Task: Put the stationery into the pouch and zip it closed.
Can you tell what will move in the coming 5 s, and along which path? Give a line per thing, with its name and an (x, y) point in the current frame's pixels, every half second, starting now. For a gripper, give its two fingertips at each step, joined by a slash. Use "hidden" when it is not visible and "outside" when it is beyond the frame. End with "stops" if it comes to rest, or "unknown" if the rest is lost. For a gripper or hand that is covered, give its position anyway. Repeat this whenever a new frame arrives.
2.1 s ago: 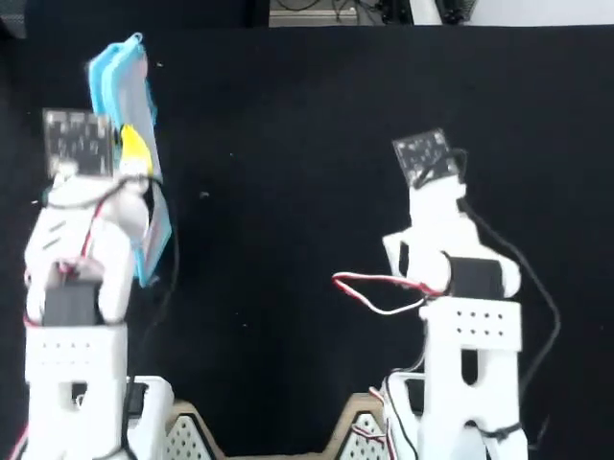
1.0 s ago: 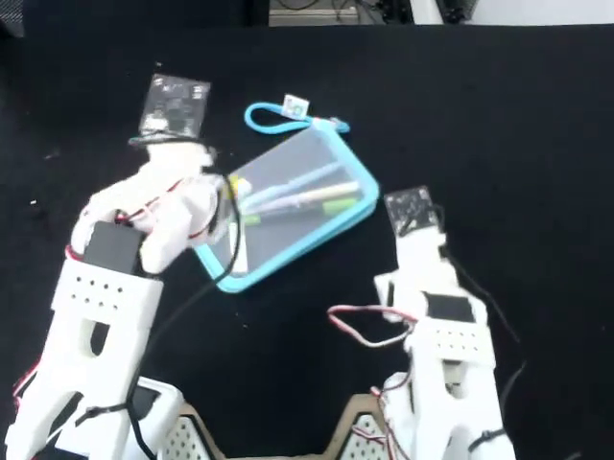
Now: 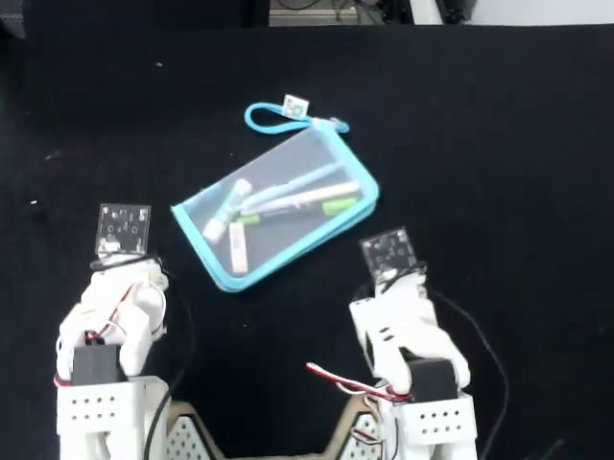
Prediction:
left gripper: (150, 293)/(137, 292) (152, 310)/(141, 309) (150, 319)/(140, 319) stops
right gripper: (382, 307)/(393, 304) (389, 311)/(401, 309) (400, 315)/(412, 314) (411, 318)/(422, 318) stops

